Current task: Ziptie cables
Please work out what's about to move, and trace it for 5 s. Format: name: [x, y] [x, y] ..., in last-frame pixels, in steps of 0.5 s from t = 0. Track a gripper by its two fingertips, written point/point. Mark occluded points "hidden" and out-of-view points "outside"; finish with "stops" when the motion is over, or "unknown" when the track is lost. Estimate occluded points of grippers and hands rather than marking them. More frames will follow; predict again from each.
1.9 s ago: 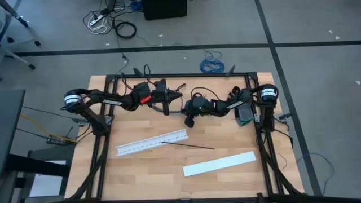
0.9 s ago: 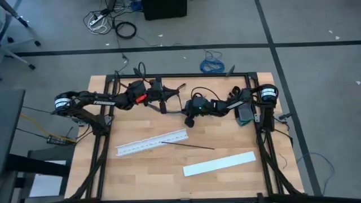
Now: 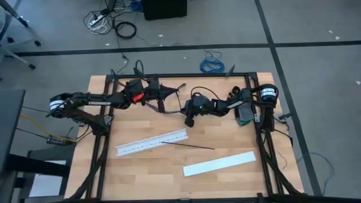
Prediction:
black zip tie: [188, 145] [188, 145] [188, 145] [188, 145] [188, 145] [188, 145] [188, 145] [189, 135] [187, 125] [179, 117] [174, 116]
left gripper: [178, 89]/[178, 90] [179, 95]/[179, 96] [180, 96]/[180, 97] [180, 99]/[180, 100] [180, 100]/[180, 101] [180, 100]/[180, 101] [179, 94]/[179, 97] [173, 91]/[173, 98] [164, 96]/[164, 105] [159, 102]/[158, 111] [160, 108]/[158, 118]
right gripper: [180, 109]/[180, 111] [181, 107]/[182, 113] [191, 119]/[191, 125] [188, 136]/[189, 143] [187, 141]/[188, 146] [187, 143]/[187, 145] [186, 145]/[186, 146] [188, 135]/[188, 136] [187, 125]/[187, 126] [179, 117]/[179, 118] [174, 117]/[174, 118]

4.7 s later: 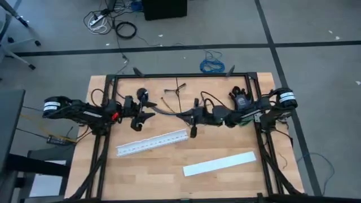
black zip tie: [176, 114] [173, 118] [171, 122] [170, 123] [170, 122] [171, 121] [171, 119] [171, 118] stops
left gripper: [157, 104]/[156, 114] [162, 111]/[160, 121] [165, 114]/[164, 124] [166, 114]/[165, 123] [166, 114]/[164, 123] [165, 111]/[163, 120] [164, 109]/[162, 118] [163, 108]/[162, 115] [163, 108]/[162, 114] [162, 107]/[161, 113] [161, 105]/[161, 111]
right gripper: [175, 114]/[175, 116] [172, 118]/[172, 119] [170, 122]/[170, 123] [170, 123]/[170, 125] [170, 123]/[170, 124] [170, 121]/[170, 122] [170, 119]/[170, 121] [170, 118]/[170, 119] stops

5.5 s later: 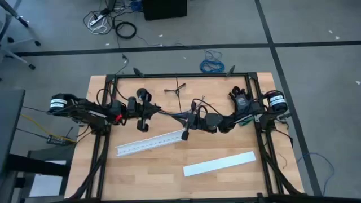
black zip tie: [171, 116] [171, 117] [172, 115] [172, 111] [170, 110] [170, 110] [170, 110] [171, 109] [173, 104] [173, 108] [173, 110]
left gripper: [161, 108]/[161, 109] [162, 108]/[162, 109] [163, 104]/[163, 105] [165, 97]/[165, 98] [168, 94]/[168, 95] [170, 94]/[170, 95] [171, 95]/[171, 96] [172, 93]/[172, 94] [176, 89]/[176, 90] stops

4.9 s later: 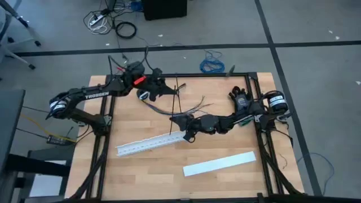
black zip tie: [173, 111] [173, 109] [173, 107] [173, 107] [175, 110] [177, 120] [180, 133] [181, 133] [181, 131] stops
left gripper: [177, 92]/[177, 93] [176, 87]/[176, 88] [175, 85]/[175, 86] [175, 85]/[175, 86] [176, 94]/[176, 95] [179, 108]/[179, 109] [182, 124]/[182, 125] stops
right gripper: [169, 118]/[169, 120] [169, 122]/[169, 123] [169, 123]/[169, 124] [169, 122]/[169, 123] [170, 122]/[170, 123] [173, 131]/[173, 132] [178, 141]/[178, 142] [179, 141]/[179, 142] [179, 139]/[179, 140] stops

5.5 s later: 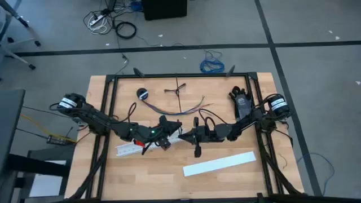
right gripper: [178, 136]/[178, 137] [178, 136]/[178, 137] [178, 137]/[178, 138] [178, 137]/[178, 138] [177, 136]/[177, 137] [177, 135]/[177, 136] [177, 134]/[177, 135] [177, 134]/[177, 135] [176, 132]/[177, 135] [177, 130]/[178, 135] [179, 126]/[180, 136]

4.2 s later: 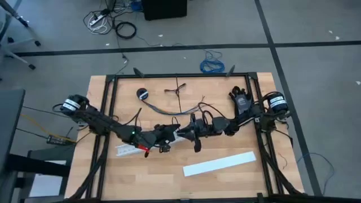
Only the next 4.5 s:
black zip tie: [175, 124] [174, 126] [173, 128] [174, 128] [175, 128] [176, 128] [177, 128] [175, 126] [161, 115] [150, 104]
left gripper: [180, 125]/[180, 126] [179, 127]/[179, 128] [178, 129]/[178, 130] [178, 128]/[178, 129] [179, 127]/[179, 128] [180, 126]/[180, 127] [181, 126]/[181, 127] [179, 123]/[179, 124] [164, 110]/[164, 111] [152, 97]/[152, 98]
right gripper: [176, 132]/[177, 135] [178, 128]/[179, 136] [180, 124]/[181, 136] [180, 125]/[181, 135] [180, 127]/[181, 133] [180, 129]/[181, 131] [180, 129]/[181, 132] [181, 125]/[182, 133] [181, 113]/[181, 126] [162, 104]/[160, 116]

